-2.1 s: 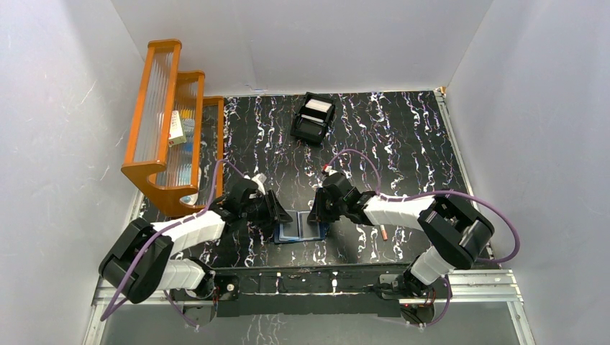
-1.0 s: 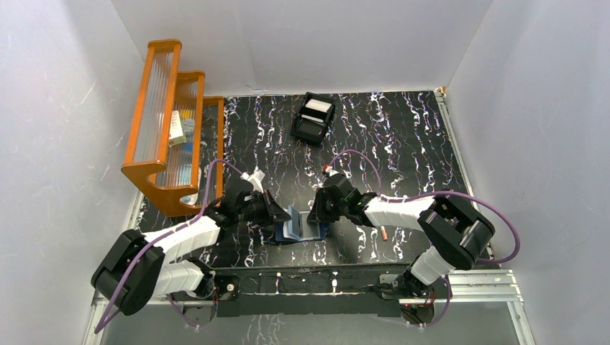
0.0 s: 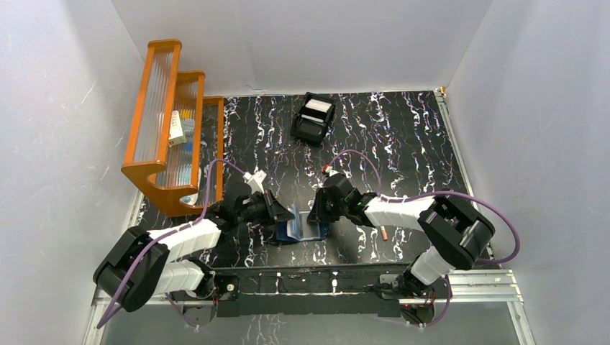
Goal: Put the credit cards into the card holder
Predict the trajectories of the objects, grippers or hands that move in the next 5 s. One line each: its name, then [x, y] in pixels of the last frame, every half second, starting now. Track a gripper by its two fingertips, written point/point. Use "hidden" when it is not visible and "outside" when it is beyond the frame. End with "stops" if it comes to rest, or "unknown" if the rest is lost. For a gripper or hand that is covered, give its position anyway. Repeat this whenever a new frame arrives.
robot's left gripper: [293, 215]/[294, 215] [293, 216]/[293, 216] [293, 216]/[294, 216] [295, 218]/[295, 218] [302, 213]/[303, 213] [299, 214]/[300, 214] [289, 216]/[291, 215] [275, 215]/[283, 213] [272, 212]/[282, 209] stops
robot's right gripper: [308, 218]/[310, 219] [308, 218]/[311, 219] [312, 214]/[320, 215] [317, 210]/[327, 210] [320, 207]/[329, 208] [316, 210]/[324, 210] [309, 216]/[315, 216] [296, 218]/[303, 218] [285, 212]/[293, 212] [311, 152]/[322, 154] [319, 127]/[330, 129]

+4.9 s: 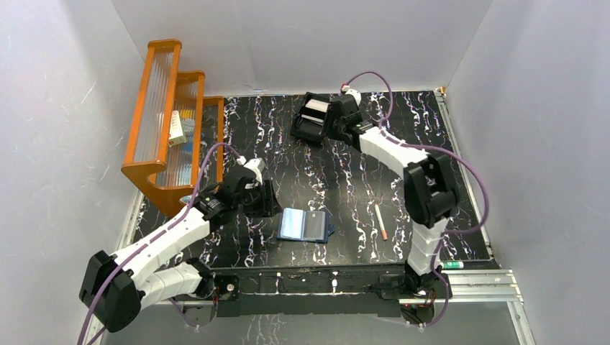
black card box: [313, 119] [313, 119] [314, 121] [320, 128] [328, 150] [330, 160] stops
robot's right gripper: [323, 131]/[334, 133] [321, 123]/[330, 125] [327, 126]/[331, 126] [335, 137]/[338, 138] [340, 164]/[344, 167] [336, 167]/[348, 173] [320, 146]/[336, 140] [324, 160]/[335, 148] [330, 150]/[339, 140] [335, 149]/[343, 141] [337, 147]/[344, 140]

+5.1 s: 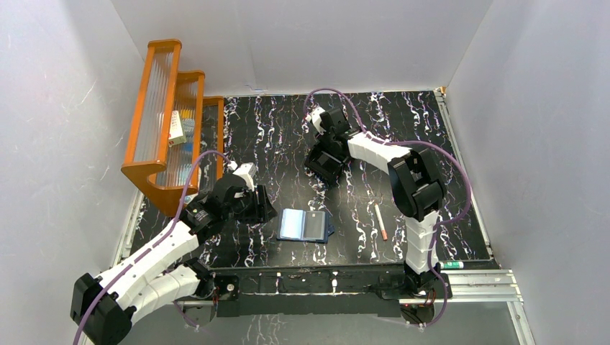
black credit card: hidden hidden hidden hidden [323, 178] [303, 213] [308, 221] stops
robot's left gripper: [263, 213]/[276, 213] [263, 213]/[276, 213] [264, 213]/[276, 213] [265, 221]/[278, 219] [268, 227]/[281, 224] [272, 231]/[282, 229] [275, 231]/[280, 230] stops
robot's right gripper: [337, 147]/[343, 140] [337, 143]/[341, 139] [338, 139]/[338, 139] [335, 126]/[335, 126] [324, 182]/[324, 182] [307, 208]/[307, 208] [313, 217]/[313, 217] stops

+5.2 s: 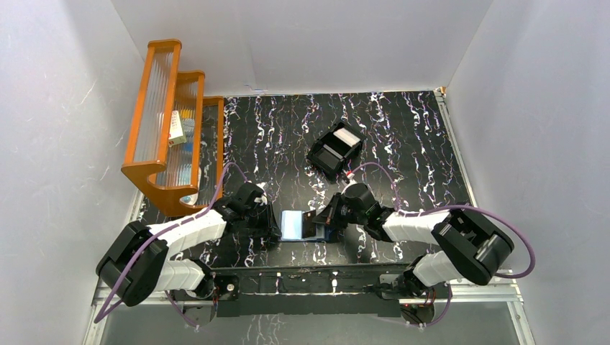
black credit card: [309, 224] [307, 224] [305, 224] [301, 224] [299, 224] stops
robot's left gripper: [277, 234]/[281, 233] [278, 234]/[281, 233] [278, 234]/[281, 233] [279, 234]/[282, 233] [279, 234]/[282, 233] [280, 233]/[284, 232] [278, 233]/[282, 232] [270, 223]/[280, 222] [264, 204]/[281, 205] [257, 203]/[274, 206] [255, 201]/[272, 204]
robot's right gripper: [314, 220]/[314, 220] [310, 219]/[310, 219] [309, 218]/[309, 218] [304, 219]/[304, 219] [305, 215]/[312, 218] [298, 218]/[304, 220] [295, 220]/[302, 221] [301, 211]/[311, 210] [322, 150]/[335, 146] [342, 143]/[351, 137] [339, 142]/[348, 135]

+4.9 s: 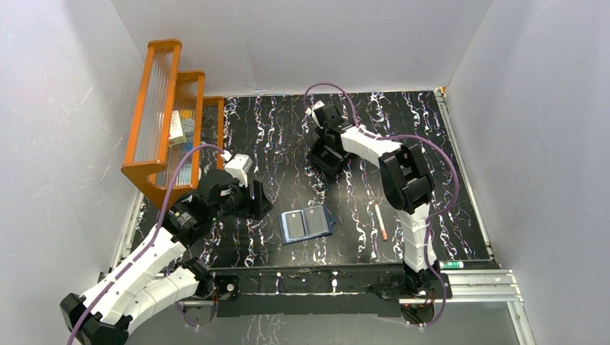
black credit card: hidden hidden hidden hidden hidden hidden [301, 182] [299, 190] [297, 199] [296, 212] [296, 221]
robot's left gripper: [255, 201]/[272, 205] [253, 200]/[271, 203] [252, 199]/[270, 203] [252, 199]/[270, 203] [254, 205]/[271, 205] [274, 192]/[289, 189] [286, 182]/[297, 179] [297, 180]/[298, 180] [293, 200]/[294, 200] [294, 214]/[295, 214] [293, 219]/[294, 218]
robot's right gripper: [339, 142]/[348, 135] [345, 140]/[350, 135] [345, 138]/[349, 135] [345, 133]/[345, 133] [334, 134]/[334, 134] [312, 167]/[312, 167] [306, 177]/[306, 177] [306, 178]/[306, 178] [316, 191]/[322, 193] [322, 214]/[332, 215] [315, 222]/[321, 222]

